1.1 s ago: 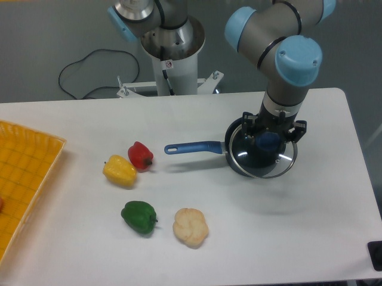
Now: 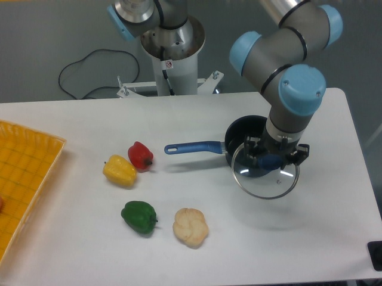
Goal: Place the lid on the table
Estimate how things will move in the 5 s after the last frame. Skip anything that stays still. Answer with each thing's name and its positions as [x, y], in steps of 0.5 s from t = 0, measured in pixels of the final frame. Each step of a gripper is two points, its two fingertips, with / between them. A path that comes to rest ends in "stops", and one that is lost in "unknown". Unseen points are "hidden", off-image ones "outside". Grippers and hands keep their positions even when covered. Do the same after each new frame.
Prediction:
glass lid with blue knob: [265, 170] [264, 190] [262, 203] [259, 210] [256, 213] [253, 214] [250, 214] [248, 213] [247, 214] stops
gripper: [279, 165]/[258, 161] [278, 187]/[258, 182] [276, 202]/[255, 198] [271, 208]/[252, 204] [268, 213]/[249, 208] [265, 214]/[246, 209] [260, 212]/[241, 207] [260, 214]/[241, 209] [258, 214]/[240, 209] [258, 216]/[239, 212] [257, 217]/[237, 212]

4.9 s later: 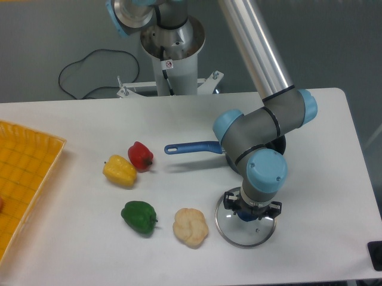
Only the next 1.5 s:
gripper: [257, 216]/[238, 212] [263, 217]/[233, 210] [263, 214]/[231, 207] [267, 199]/[234, 189]

